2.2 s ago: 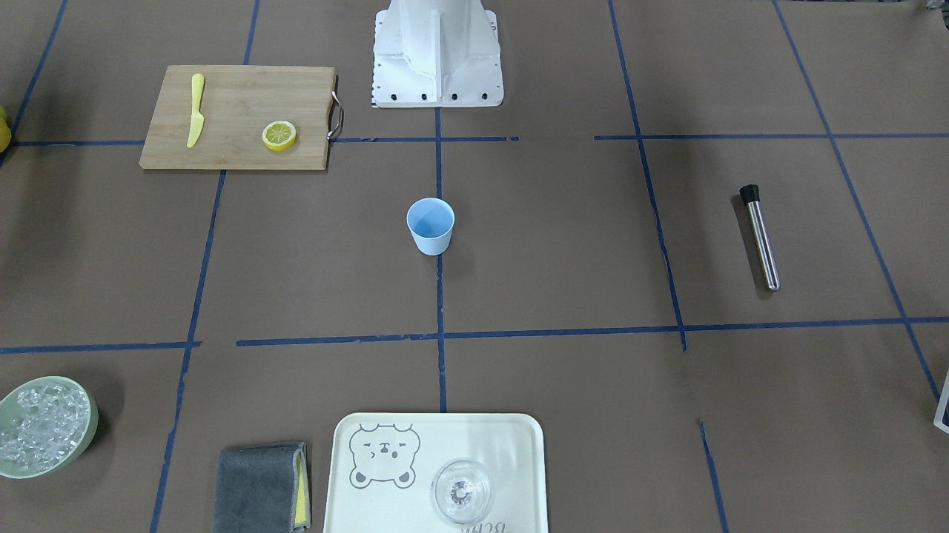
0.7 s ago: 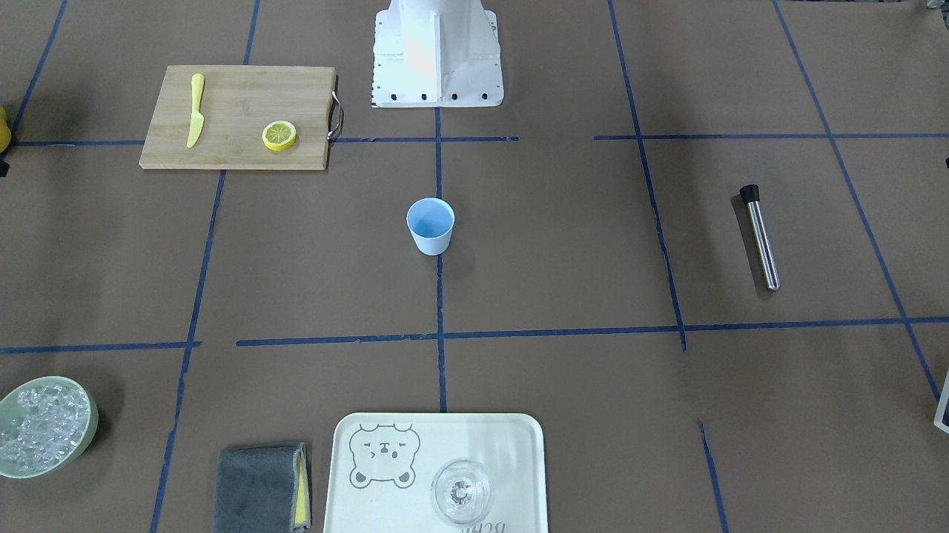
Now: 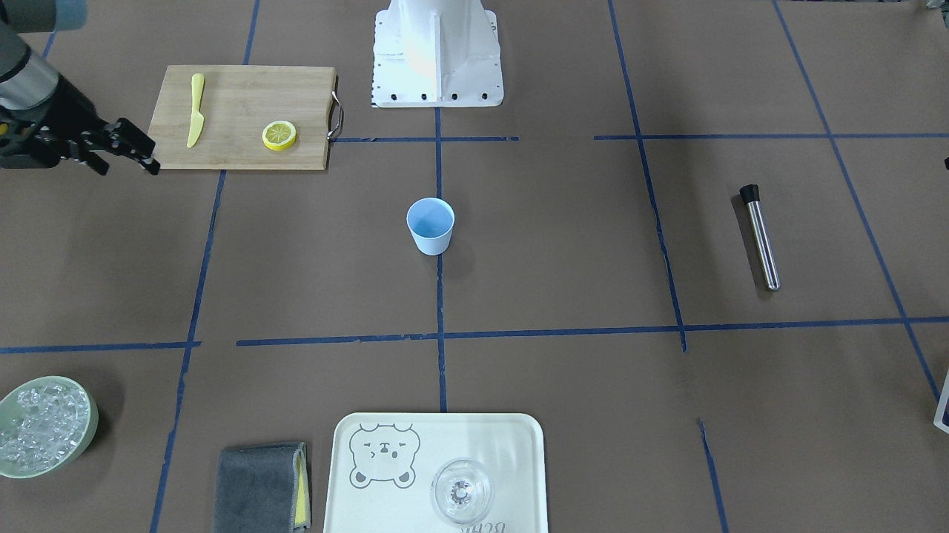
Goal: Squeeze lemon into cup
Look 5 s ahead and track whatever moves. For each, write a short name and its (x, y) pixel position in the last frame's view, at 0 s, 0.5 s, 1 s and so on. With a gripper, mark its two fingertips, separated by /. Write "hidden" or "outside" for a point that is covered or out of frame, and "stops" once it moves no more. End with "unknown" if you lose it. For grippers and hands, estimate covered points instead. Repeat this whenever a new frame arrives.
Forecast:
robot's right gripper: (184, 167)/(137, 168) (268, 143)/(223, 144) (301, 137)/(254, 133) (301, 136)/(255, 132) (298, 140)/(254, 135) (293, 141)/(263, 138) (292, 140)/(262, 136) (286, 137)/(264, 134) (285, 136)/(264, 133) (283, 133)/(262, 130) (279, 126)/(257, 124)

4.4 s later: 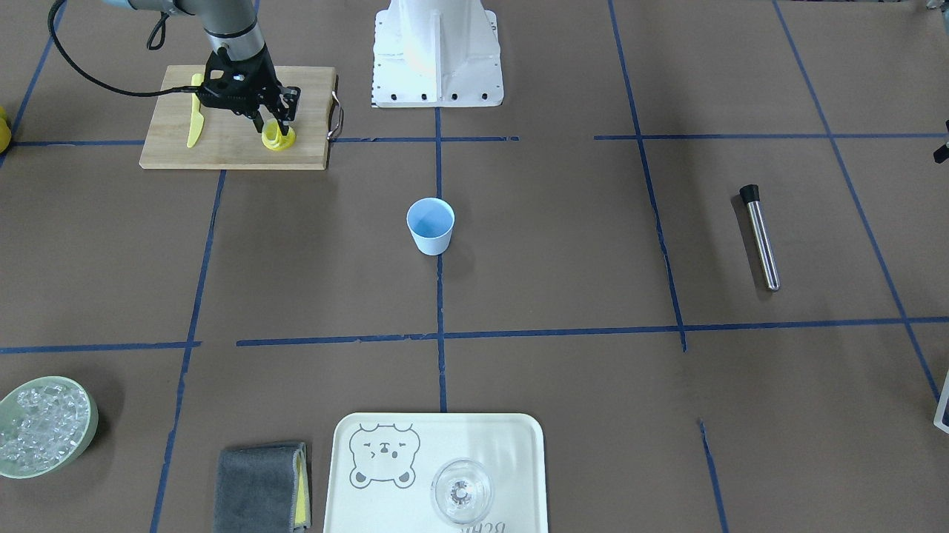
lemon slice: (271, 132) (268, 126) (267, 121) (283, 120) (316, 121) (358, 148) (402, 179) (429, 204) (430, 218) (432, 230) (432, 230)
robot's left gripper: outside/(936, 161) outside/(936, 161) outside/(935, 161) outside/(935, 161) outside/(935, 161) outside/(934, 157) outside/(933, 155) outside/(933, 154) outside/(933, 154) outside/(932, 155) (925, 196)/(877, 185)
robot's right gripper: (284, 134)/(262, 131) (279, 127)/(258, 125) (278, 121)/(256, 118) (294, 118)/(272, 117) (340, 121)/(317, 120) (393, 154)/(368, 152) (437, 190)/(413, 186) (446, 204)/(422, 200) (452, 208)/(414, 201) (445, 206)/(402, 198) (340, 179)/(287, 174)

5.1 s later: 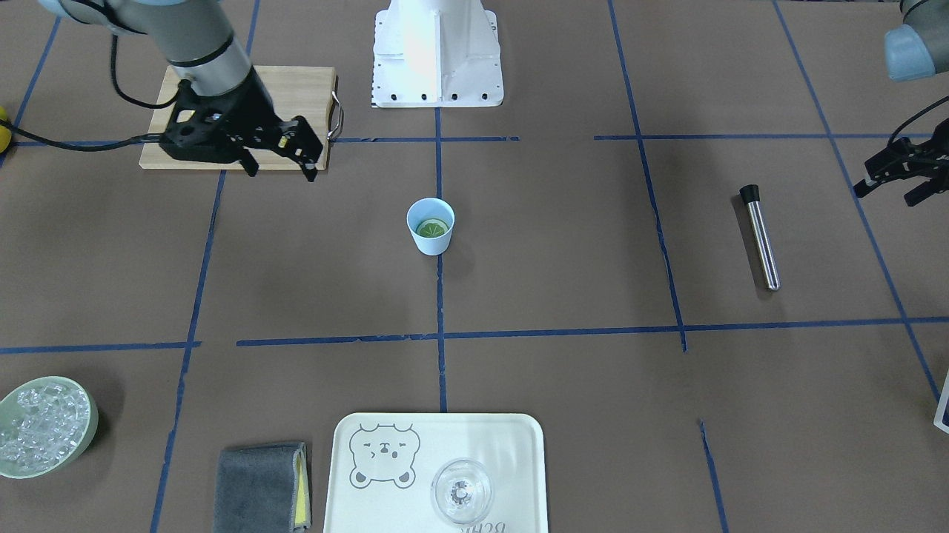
steel muddler with black tip: (759, 237) (759, 237) (759, 237) (759, 237) (752, 233) (698, 204) (629, 186) (543, 178) (457, 171) (433, 185) (430, 197)
robot's left gripper: (906, 202)/(859, 193) (832, 238)/(783, 235) (791, 261)/(745, 258) (782, 264)/(742, 263) (765, 265)/(751, 265) (730, 250)/(714, 247) (580, 190)/(564, 180) (454, 165)/(439, 150) (436, 165)/(419, 151) (437, 192)/(419, 181) (429, 204)/(412, 194)
robot's right gripper: (314, 178)/(260, 174) (189, 187)/(129, 186) (152, 184)/(90, 185) (151, 183)/(90, 184) (153, 182)/(91, 183) (154, 180)/(93, 181) (156, 178)/(95, 179) (155, 174)/(95, 176) stops

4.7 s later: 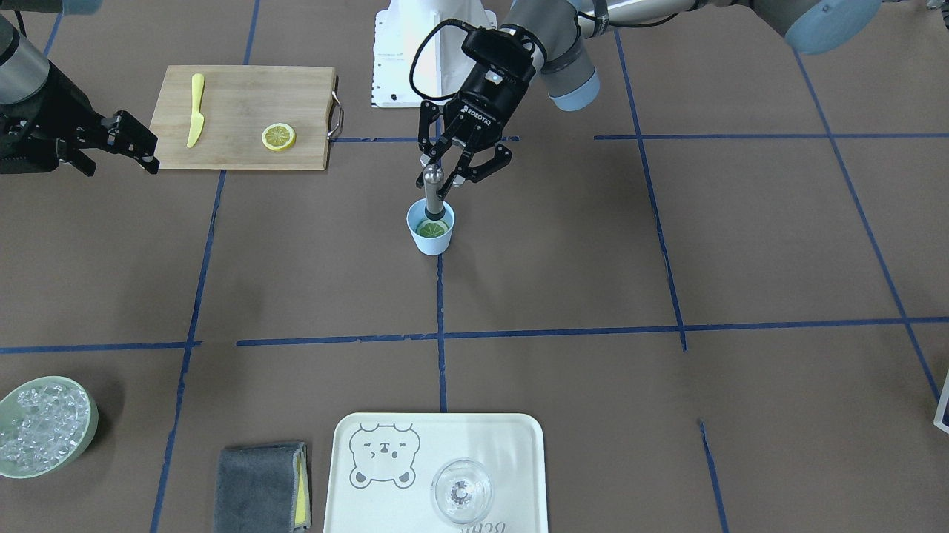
steel muddler with black tip: (433, 194) (429, 199) (425, 203) (418, 190) (410, 159) (440, 166) (498, 200) (608, 212) (712, 212) (731, 210) (749, 208)
robot's left gripper: (435, 198)/(418, 188) (427, 207)/(410, 197) (424, 211)/(409, 202) (409, 192)/(393, 182) (398, 144)/(380, 132) (427, 170)/(408, 161) (520, 232)/(502, 222) (639, 239)/(623, 235) (733, 241)/(716, 241) (749, 234)/(734, 233) (758, 238)/(743, 238)
robot's right gripper: (156, 168)/(96, 170) (156, 169)/(98, 171) (156, 169)/(97, 171) (155, 169)/(97, 171) (153, 168)/(94, 170) (148, 170)/(89, 170) (147, 170)/(89, 171) (133, 170)/(74, 170) (109, 168)/(48, 169) stops

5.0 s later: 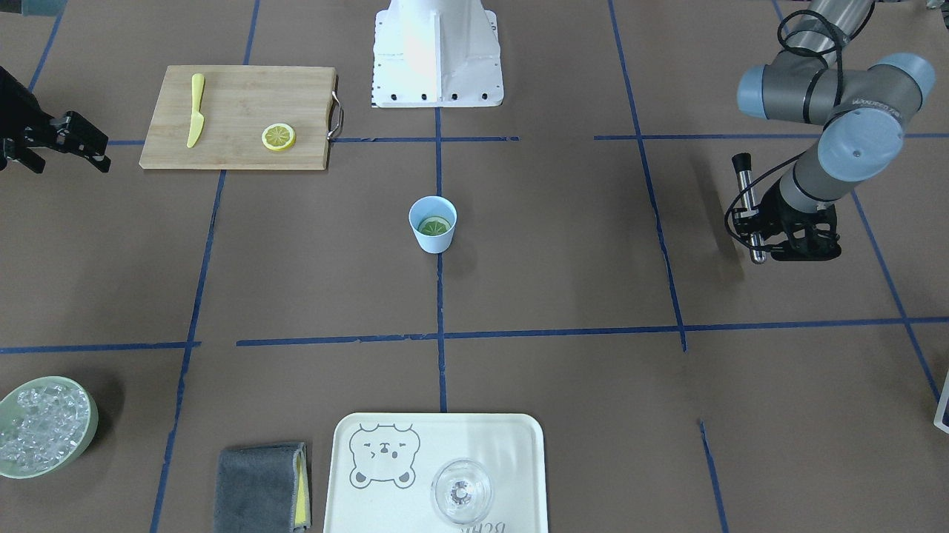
steel muddler with black tip: (749, 207) (749, 217) (749, 227) (748, 235) stops
robot's left gripper: (758, 238)/(742, 238) (756, 251)/(740, 251) (756, 262)/(740, 262) (758, 264)/(742, 264) (758, 265)/(743, 265) (766, 265)/(736, 265) (842, 267)/(793, 265) outside/(935, 225) outside/(942, 199) outside/(942, 185) outside
robot's right gripper: (105, 167)/(45, 168) (106, 167)/(45, 168) (107, 166)/(46, 167) (107, 165)/(46, 166) (107, 165)/(47, 166) (108, 163)/(47, 165) (71, 164)/(9, 163) outside outside outside outside

